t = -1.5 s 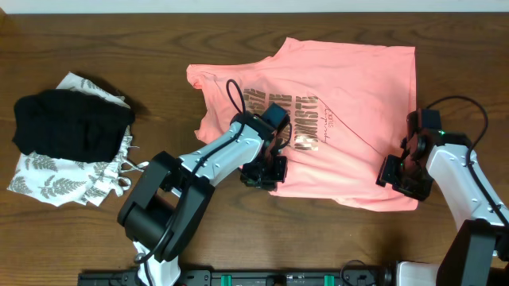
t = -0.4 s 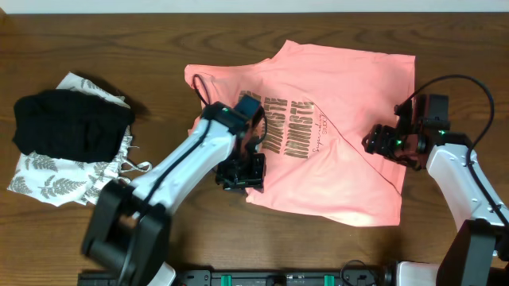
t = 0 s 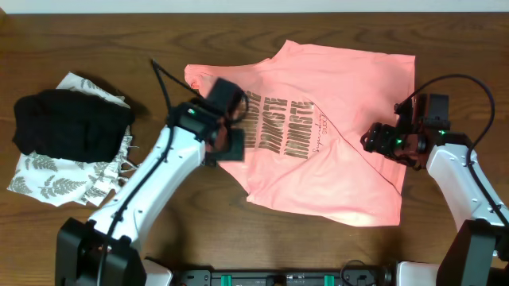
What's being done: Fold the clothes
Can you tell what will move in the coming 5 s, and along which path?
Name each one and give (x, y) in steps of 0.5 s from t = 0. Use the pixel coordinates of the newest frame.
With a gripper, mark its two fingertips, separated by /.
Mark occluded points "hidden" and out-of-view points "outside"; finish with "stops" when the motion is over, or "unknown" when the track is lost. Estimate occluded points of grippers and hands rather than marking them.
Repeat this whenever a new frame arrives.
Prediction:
pink printed T-shirt: (317, 131) (317, 131) (317, 131) (313, 131) (308, 132) (305, 133) (304, 133) (302, 134) stops
robot's left gripper: (216, 149)/(238, 150) (173, 130)/(195, 125) (181, 119)/(204, 117) (198, 134)/(199, 134) (178, 129)/(179, 129) (148, 139)/(171, 138) (171, 156)/(192, 152) (176, 155)/(177, 155) (145, 149)/(167, 146) (161, 153)/(172, 150) (160, 148)/(161, 148)
robot's right gripper: (362, 139)/(387, 148) (352, 151)/(354, 152) (342, 157)/(342, 157) (342, 158)/(342, 158) (343, 159)/(343, 159) stops

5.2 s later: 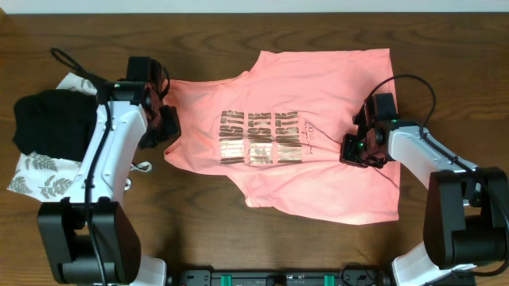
pink printed T-shirt: (300, 134) (300, 134) (300, 135) (301, 136) (301, 136) (302, 136) (304, 133) (302, 130) (314, 132) (339, 137) (344, 138)
robot's left gripper: (152, 140)/(162, 137) (163, 155)/(180, 150) (181, 155)/(182, 155) (165, 131)/(165, 131) (172, 141)/(184, 139) (195, 116)/(199, 116) (203, 100)/(204, 100) (199, 79)/(200, 79) (190, 60)/(191, 60) (196, 71)/(198, 71) (216, 93)/(219, 93)
robot's right gripper: (345, 160)/(345, 160) (346, 160)/(346, 160) (346, 160)/(346, 160) (346, 160)/(346, 160) (346, 160)/(346, 160) (352, 157)/(352, 157) (356, 140)/(356, 140) (350, 139)/(350, 139) (341, 145)/(341, 145) (394, 151)/(394, 151) (387, 141)/(396, 145)

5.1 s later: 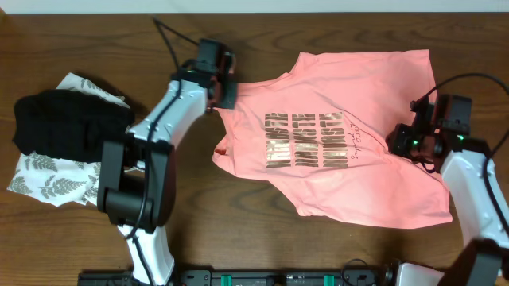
pink printed T-shirt: (344, 138) (344, 138) (343, 138) (341, 138) (340, 138) (340, 138) (342, 138) (338, 136) (333, 138) stops
robot's left gripper: (226, 96)/(229, 96) (253, 119)/(255, 120) (259, 106)/(263, 107) (231, 92)/(235, 93) (234, 99)/(238, 100) (245, 132)/(246, 132) (250, 120)/(250, 120) (225, 106)/(227, 106) (191, 105)/(214, 107) (186, 146)/(209, 144) (210, 158)/(224, 154)
robot's right gripper: (386, 138)/(394, 141) (324, 159)/(326, 158) (298, 185)/(298, 184) (296, 191)/(299, 189) (296, 181)/(297, 180) (281, 176)/(281, 176) (283, 191)/(283, 191) (285, 199)/(285, 199) (278, 193)/(292, 182) (297, 153)/(318, 147) (302, 156)/(321, 150)

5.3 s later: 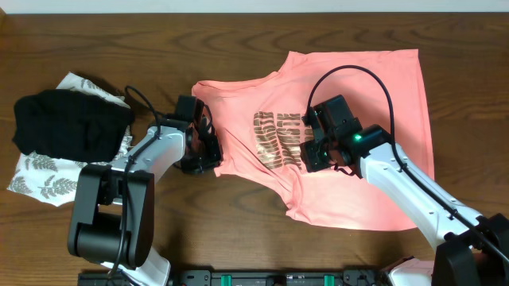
pink printed T-shirt: (332, 139) (329, 141) (329, 141) (329, 141) (329, 141) (329, 141) (329, 141) (327, 139) (321, 140) stops
robot's left gripper: (218, 165)/(218, 165) (186, 163)/(208, 158) (182, 171)/(201, 167) (190, 171)/(197, 170) (180, 173)/(199, 171) (210, 159)/(222, 161) (220, 161)/(225, 163) (205, 154)/(208, 155) (174, 151)/(179, 151) (173, 143)/(184, 142) (189, 161)/(198, 162)
robot's right gripper: (302, 156)/(321, 150) (303, 156)/(321, 150) (303, 157)/(321, 151) (304, 156)/(321, 151) (304, 156)/(322, 151) (313, 159)/(313, 159) (307, 174)/(307, 174) (311, 181)/(311, 181) stops

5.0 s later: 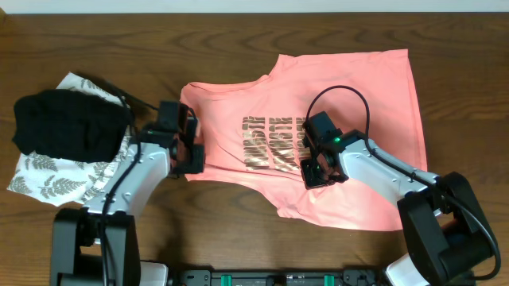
robot's left gripper: (192, 163)/(197, 163) (166, 174)/(167, 174) (173, 154)/(186, 152) (199, 165)/(213, 163) (259, 195)/(276, 204) (271, 204)/(290, 220) (284, 193)/(307, 200) (284, 209)/(304, 211) (295, 212)/(296, 212) (284, 205)/(284, 205) (279, 203)/(280, 203)
robot's right gripper: (314, 181)/(314, 181) (314, 181)/(314, 181) (311, 177)/(324, 175) (340, 154)/(368, 156) (373, 183)/(399, 197) (403, 192)/(425, 216) (402, 192)/(425, 217) (388, 196)/(408, 221) (387, 197)/(406, 221) (392, 197)/(413, 223) (412, 198)/(433, 231)

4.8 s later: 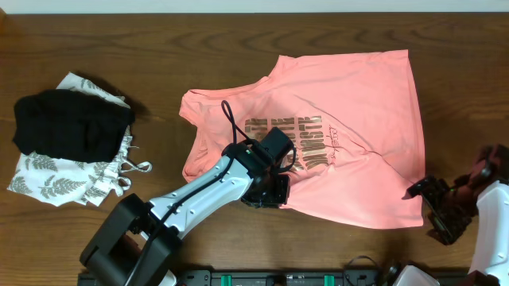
pink printed T-shirt: (319, 141) (319, 141) (318, 140) (316, 139) (313, 138) (313, 127) stops
robot's left gripper: (280, 204)/(280, 204) (279, 203)/(279, 203) (278, 204)/(278, 204) (270, 210)/(271, 210) (265, 191)/(265, 192) (266, 159)/(267, 159) (272, 149)/(274, 150) (249, 138)/(264, 146) (232, 91)/(258, 100) (254, 64)/(280, 74) (267, 58)/(287, 65)
robot's right gripper: (406, 198)/(428, 231) (402, 204)/(420, 235) (408, 220)/(408, 220) (403, 219)/(403, 219) (410, 200)/(410, 200) (417, 167)/(417, 167) (415, 142)/(415, 142) (417, 137)/(420, 141) (407, 128)/(414, 135) (413, 89)/(424, 97) (399, 86)/(421, 98)

